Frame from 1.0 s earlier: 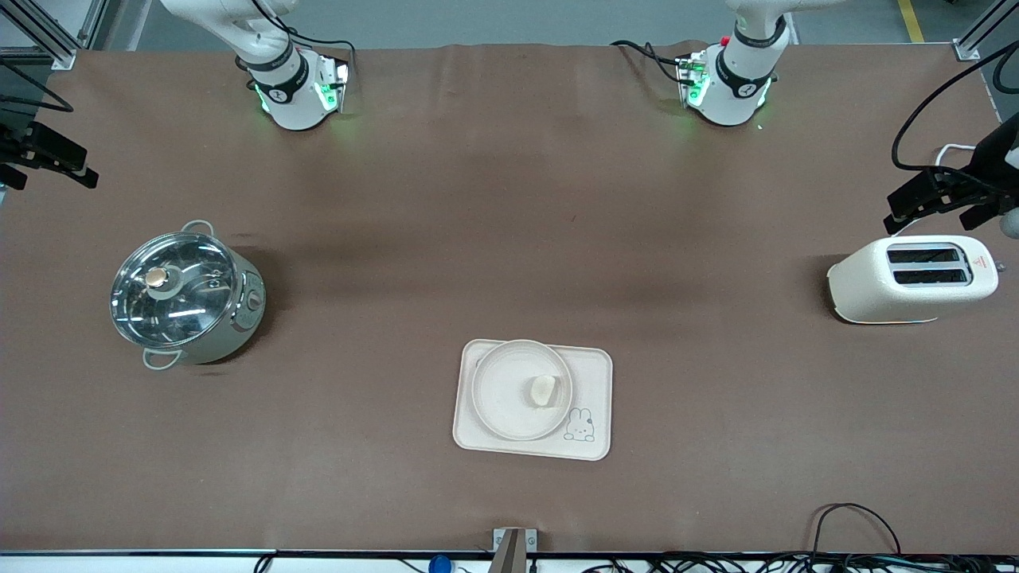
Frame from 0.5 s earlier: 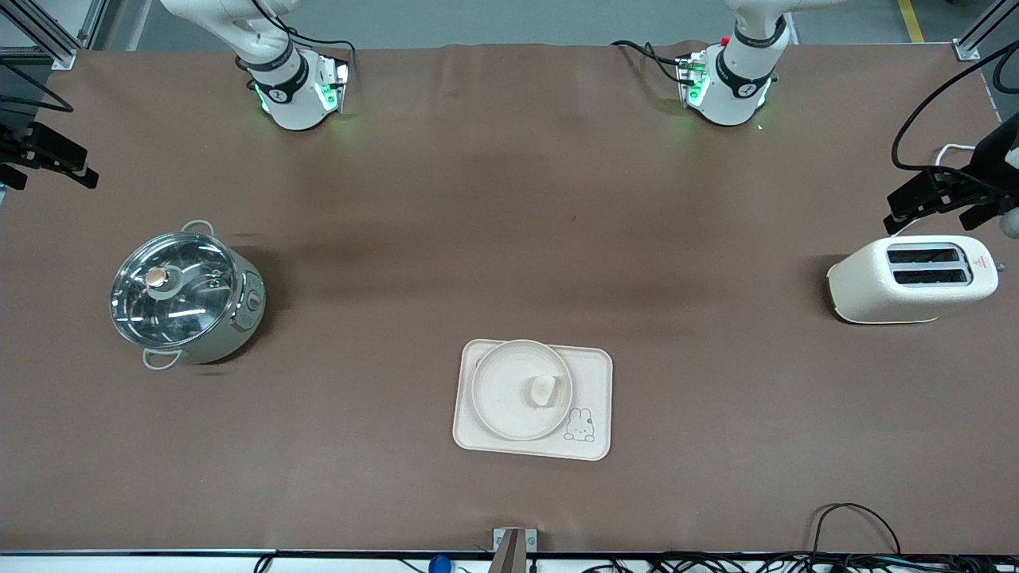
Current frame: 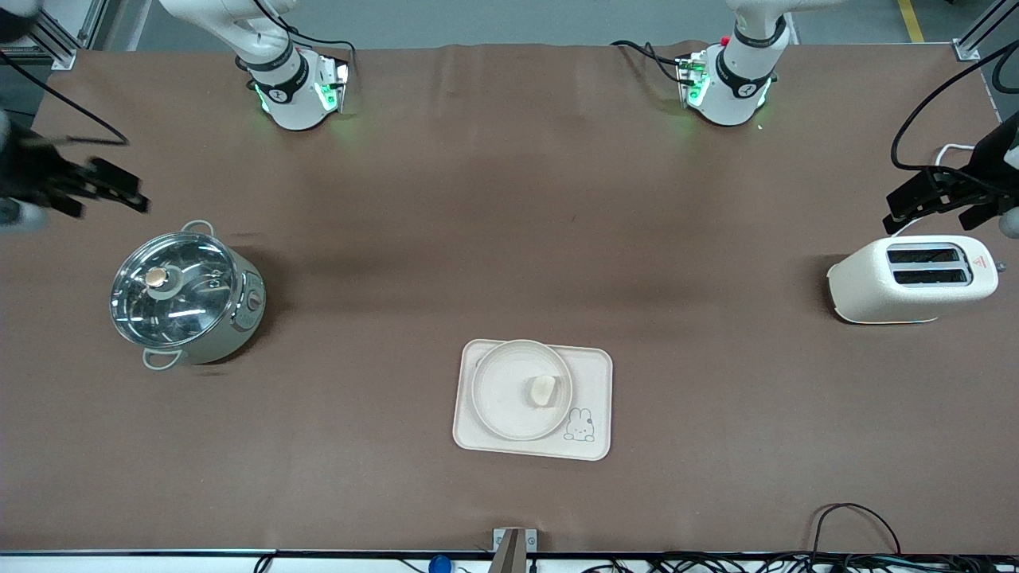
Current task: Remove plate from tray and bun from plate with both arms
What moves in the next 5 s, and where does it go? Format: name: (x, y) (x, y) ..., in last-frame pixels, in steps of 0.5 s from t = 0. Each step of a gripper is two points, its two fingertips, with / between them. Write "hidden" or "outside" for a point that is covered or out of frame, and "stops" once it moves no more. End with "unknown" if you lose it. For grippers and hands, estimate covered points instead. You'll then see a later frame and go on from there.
round cream plate: (522, 388) (522, 388) (522, 388) (522, 388) (522, 388) (523, 383) (527, 367) (531, 350) (532, 297) (529, 278) (529, 284)
small white bun: (545, 390) (545, 390) (545, 390) (545, 390) (545, 390) (546, 385) (549, 368) (553, 352) (553, 298) (548, 280) (549, 284)
robot's right gripper: (84, 212)/(145, 207) (255, 278)/(305, 276) (352, 311)/(394, 313) (415, 348)/(456, 354) (455, 373)/(491, 378) (467, 392)/(486, 394) (476, 397)/(478, 397) (483, 370)/(485, 370) (487, 288)/(489, 287) (482, 283)/(484, 283) (483, 291)/(489, 290)

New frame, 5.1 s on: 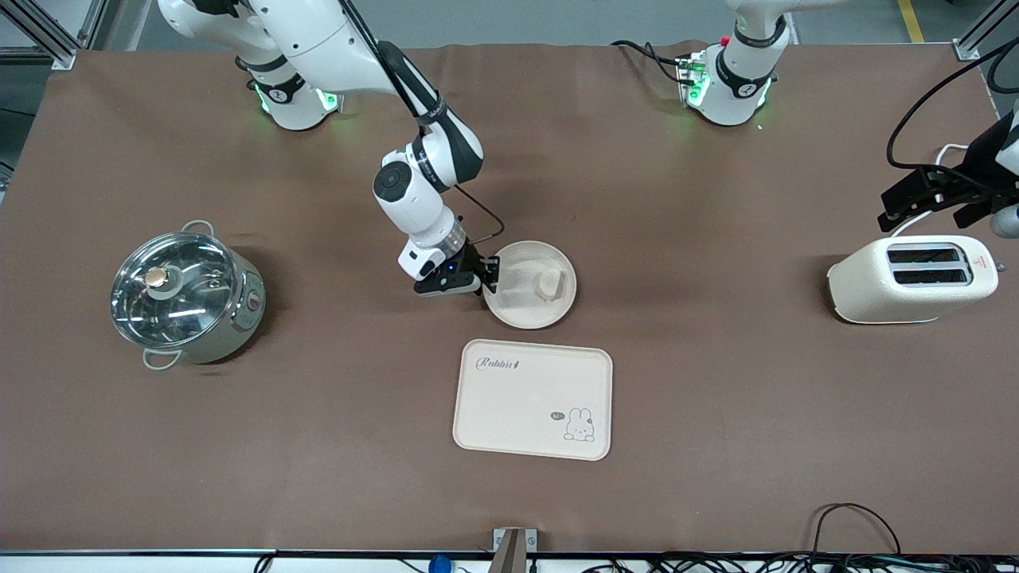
small white bun: (549, 285) (549, 285) (549, 285) hidden hidden hidden hidden hidden hidden (689, 329) (689, 329)
robot's left gripper: (885, 226)/(955, 223) (748, 233)/(809, 228) (568, 293)/(616, 288) (525, 299)/(567, 291) (524, 292)/(563, 287) (537, 293)/(551, 291) (588, 313)/(595, 312) (676, 333)/(681, 334) (672, 340)/(698, 343) (762, 319)/(821, 319) (827, 234)/(899, 229)
robot's right gripper: (480, 293)/(492, 291) (449, 292)/(487, 292) (296, 272)/(342, 276) (167, 246)/(221, 248) (25, 190)/(90, 193) stops

